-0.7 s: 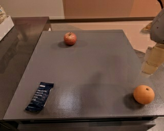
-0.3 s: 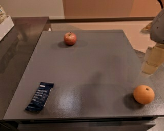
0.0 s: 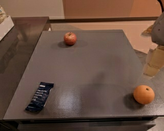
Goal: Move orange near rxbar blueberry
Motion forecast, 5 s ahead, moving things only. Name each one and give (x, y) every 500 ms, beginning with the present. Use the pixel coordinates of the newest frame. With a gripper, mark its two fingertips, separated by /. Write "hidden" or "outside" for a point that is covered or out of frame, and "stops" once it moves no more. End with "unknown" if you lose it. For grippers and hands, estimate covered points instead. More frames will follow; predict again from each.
orange: (144, 95) (144, 95) (144, 95) (144, 95) (144, 95) (144, 95) (144, 95) (144, 95) (144, 96) (141, 94) (132, 86)
robot gripper: (142, 34)/(146, 78) (145, 39)/(150, 83) (146, 44)/(152, 88) (144, 53)/(152, 99) (136, 69)/(150, 119) (132, 74)/(147, 126) (133, 75)/(147, 126) (134, 77)/(147, 122) (135, 83)/(143, 112) (133, 84)/(137, 103) (124, 77)/(129, 95)

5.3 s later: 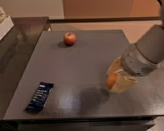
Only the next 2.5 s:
orange: (116, 82) (98, 80) (84, 78) (73, 76) (65, 75) (62, 75)
robot gripper: (108, 73)/(113, 92) (89, 72)/(95, 89) (76, 71)/(81, 87) (65, 70)/(70, 85) (57, 69)/(62, 84) (54, 69)/(59, 83)

